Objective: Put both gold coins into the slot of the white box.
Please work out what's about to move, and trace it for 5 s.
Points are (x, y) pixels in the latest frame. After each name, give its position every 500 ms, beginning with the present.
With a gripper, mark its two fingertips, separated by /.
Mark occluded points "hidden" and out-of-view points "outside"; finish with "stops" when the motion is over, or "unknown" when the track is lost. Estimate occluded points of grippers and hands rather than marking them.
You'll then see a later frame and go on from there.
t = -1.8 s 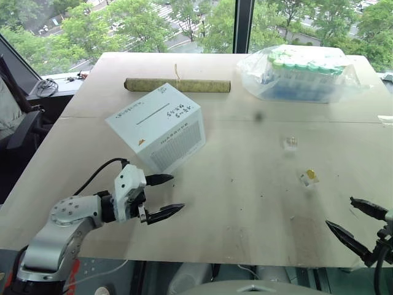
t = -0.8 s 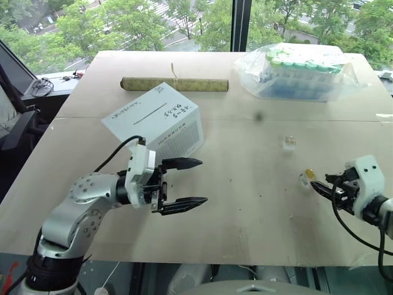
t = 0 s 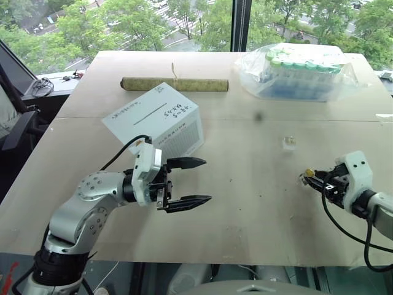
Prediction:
gold coin: (310, 174) (309, 173) (308, 173) (308, 173) (310, 171) (302, 154) (266, 140) (261, 141) (257, 143) (248, 139) (210, 103)
left gripper: (206, 162)/(212, 197) (206, 165)/(211, 201) (206, 166)/(211, 202) (206, 165)/(212, 200) (210, 160)/(217, 193) (223, 152)/(227, 175) (249, 140)/(251, 150) (250, 140)/(251, 147) (251, 140)/(252, 144) (243, 134)/(244, 137) (205, 98)/(206, 101)
right gripper: (303, 177)/(314, 171) (305, 173)/(313, 168) (305, 170)/(309, 166) (305, 170)/(308, 167) (308, 167)/(310, 164) (301, 151)/(303, 147) (265, 135)/(265, 129) (260, 136)/(261, 130) (255, 137)/(256, 131) (255, 140)/(263, 125) (258, 155)/(270, 125)

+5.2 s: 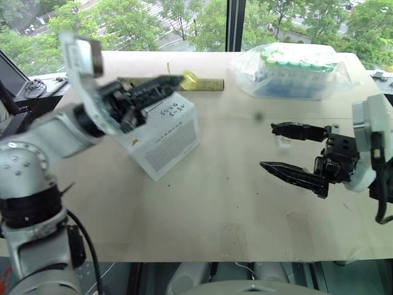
gold coin: (189, 81) (137, 74) (139, 100) (146, 105) (148, 106) hidden hidden hidden hidden hidden hidden
left gripper: (183, 76)/(184, 79) (133, 70)/(134, 73) (136, 95)/(138, 98) (144, 101)/(145, 103) (146, 103)/(147, 106) (143, 102)/(146, 106) (140, 100)/(146, 105) (137, 97)/(146, 104) (201, 125)/(206, 141) (215, 130)/(227, 149) (219, 132)/(236, 159)
right gripper: (260, 163)/(271, 127) (255, 162)/(265, 124) (261, 173)/(271, 132) (263, 174)/(272, 132) (262, 164)/(273, 120) (261, 158)/(274, 114) (262, 157)/(276, 114) (263, 156)/(278, 114) (269, 140)/(289, 132) (279, 139)/(290, 134) (281, 139)/(288, 135)

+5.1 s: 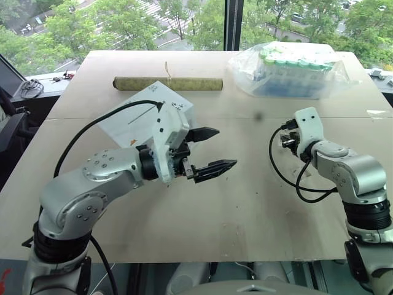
gold coin: (287, 138) (284, 138) (274, 133) (255, 129) (249, 135) (244, 139) (243, 136) (200, 95) (147, 82) (139, 101) (144, 107)
left gripper: (220, 132)/(238, 161) (219, 128)/(238, 159) (224, 125)/(238, 148) (233, 120)/(242, 138) (238, 127)/(242, 139) (242, 133)/(243, 141) (242, 133)/(243, 138) (199, 94)/(200, 98) (147, 82)/(148, 85) (139, 100)/(140, 103) (144, 107)/(144, 109)
right gripper: (281, 139)/(287, 135) (281, 141)/(286, 137) (271, 137)/(275, 133) (255, 133)/(258, 128) (249, 139)/(252, 133) (244, 144)/(248, 136) (242, 146)/(247, 134) (250, 143)/(260, 114) (252, 138)/(265, 99) (246, 135)/(259, 96) (243, 136)/(256, 95)

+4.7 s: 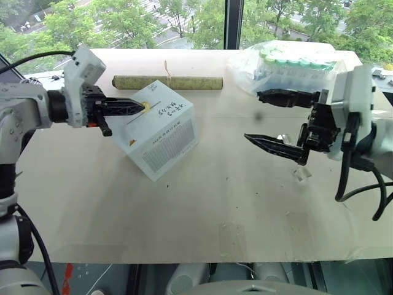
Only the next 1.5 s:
left gripper: (144, 106)/(145, 109) (143, 107)/(144, 109) (151, 83)/(159, 92) (171, 73)/(178, 86)
right gripper: (244, 135)/(257, 95) (242, 136)/(255, 95) (244, 134)/(257, 94) (254, 128)/(269, 93)

